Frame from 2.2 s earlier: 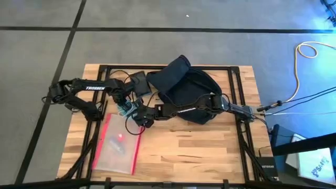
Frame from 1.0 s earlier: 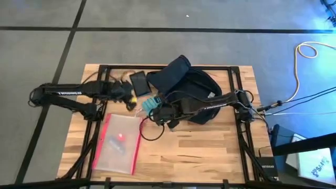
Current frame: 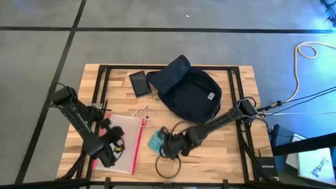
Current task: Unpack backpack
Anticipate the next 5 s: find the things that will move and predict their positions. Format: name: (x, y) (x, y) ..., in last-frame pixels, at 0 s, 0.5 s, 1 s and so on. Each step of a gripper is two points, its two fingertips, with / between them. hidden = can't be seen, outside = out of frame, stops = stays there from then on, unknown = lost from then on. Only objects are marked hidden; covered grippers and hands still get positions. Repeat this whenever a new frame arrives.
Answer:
teal calculator: (158, 142) (152, 143) (148, 145) (145, 149) (140, 154) (141, 152) (142, 150) (143, 147) (144, 143) (145, 140) (148, 140)
left gripper: (112, 148)/(114, 138) (103, 152)/(106, 143) (100, 153)/(104, 146) (101, 153)/(104, 149) (102, 153)/(104, 151) stops
right gripper: (161, 144)/(162, 141) (155, 146)/(157, 142) (152, 148)/(153, 144) (150, 152)/(151, 148) (145, 156)/(146, 152) (146, 154)/(147, 150) (146, 152)/(147, 149) (146, 150)/(147, 146) (146, 147)/(147, 143) (145, 144)/(147, 139) (153, 147)/(156, 138)

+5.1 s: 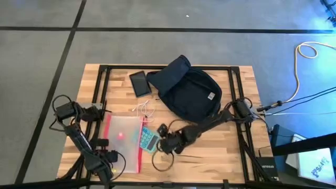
teal calculator: (149, 140) (146, 140) (145, 144) (144, 147) (148, 149) (149, 149) (149, 150) (149, 150) (146, 153) (148, 149) (148, 150)
translucent pouch with pink edges: (122, 144) (127, 145) (135, 145) (138, 145) (141, 146) (141, 147) (141, 147) (141, 147) (142, 150) stops
white cable: (144, 110) (144, 110) (145, 110) (146, 110) (148, 109) (148, 109) (148, 109) (149, 110) stops
left gripper: (104, 154)/(106, 152) (109, 157)/(111, 155) (120, 161)/(122, 158) (123, 160)/(125, 158) (123, 159)/(125, 157) (123, 159)/(125, 157) (123, 159)/(125, 157) (123, 159)/(125, 157) (123, 159)/(125, 157) (123, 160)/(125, 151) (119, 150)/(121, 140)
right gripper: (155, 147)/(158, 138) (157, 140)/(158, 134) (154, 145)/(154, 142) (156, 147)/(156, 144) (162, 150)/(161, 146) (165, 150)/(163, 142) (163, 152)/(161, 144) (163, 152)/(162, 148) (159, 158)/(159, 156) (162, 154)/(162, 152) (163, 154)/(163, 152)

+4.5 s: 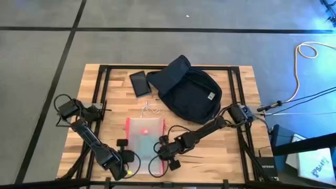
left gripper: (123, 160)/(125, 151) (119, 150)/(121, 140) (115, 141)/(117, 129) (112, 123)/(112, 112) (108, 113)/(105, 103) (106, 112)/(103, 103) (106, 112)/(102, 103) (106, 111)/(102, 104) stops

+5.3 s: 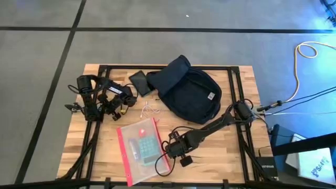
black pen: (104, 108) (111, 112) (118, 115) (122, 116) (125, 117) hidden hidden hidden hidden (159, 118) (166, 129)
left gripper: (105, 109)/(103, 108) (112, 113)/(110, 111) (119, 115)/(117, 114) (123, 116)/(121, 115) (127, 116)/(125, 115) (131, 116)/(129, 115) (135, 116)/(134, 115) (137, 116)/(136, 115) (141, 115)/(139, 114) (156, 118)/(154, 117) (169, 128)/(168, 126)
right gripper: (165, 153)/(164, 151) (165, 153)/(164, 151) (165, 153)/(164, 151) (165, 153)/(164, 151) (165, 153)/(164, 151) (165, 153)/(164, 151) (165, 153)/(164, 151) (165, 152)/(165, 149) (167, 145)/(167, 139) (175, 133)/(175, 130) (175, 135)/(175, 128)

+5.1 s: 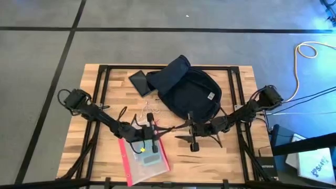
black pen: (167, 131) (167, 134) (168, 133) (169, 132) (169, 132) (170, 131) (171, 131) (181, 131) (187, 145) (189, 149) (190, 150)
left gripper: (171, 130)/(171, 129) (172, 133)/(171, 131) (172, 132)/(172, 130) (173, 131)/(172, 130) (173, 131)/(172, 130) (172, 131)/(172, 129) (171, 132)/(170, 127) (169, 139)/(170, 132) (159, 141)/(162, 135) (155, 135)/(162, 131) (155, 131)/(162, 129)
right gripper: (175, 136)/(175, 128) (175, 133)/(174, 125) (172, 133)/(172, 125) (172, 133)/(171, 126) (172, 131)/(172, 128) (171, 130)/(171, 128) (172, 131)/(172, 128) (179, 132)/(179, 129) (184, 149)/(183, 147) (185, 155)/(184, 153) (186, 156)/(185, 154)

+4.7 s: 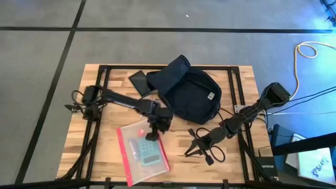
teal calculator: (149, 150) (149, 150) (149, 151) (149, 151) (146, 156) (147, 157) (150, 153) (154, 148) (158, 143) stops
translucent pouch with pink edges: (143, 151) (143, 151) (142, 151) (142, 152) (139, 156) (140, 156) (147, 155) (156, 155) (164, 154) stops
black pen: (190, 150) (190, 150) (190, 150) (190, 150) (190, 150) (190, 151) (187, 142) (183, 132) (180, 122) hidden hidden
left gripper: (154, 132)/(162, 129) (155, 131)/(162, 129) (156, 132)/(160, 130) (156, 132)/(158, 131) (153, 138)/(155, 137) (154, 140)/(156, 139) (154, 140)/(156, 139) (153, 139)/(155, 137) (153, 138)/(155, 136) (151, 139)/(153, 137) (149, 140)/(151, 138)
right gripper: (186, 156)/(185, 154) (186, 156)/(185, 154) (186, 156)/(185, 154) (186, 156)/(185, 154) (186, 156)/(185, 154) (186, 157)/(185, 155) (184, 147)/(184, 145) (182, 135)/(182, 133) (179, 122)/(180, 120) (171, 129)/(170, 127) (162, 135)/(161, 133)

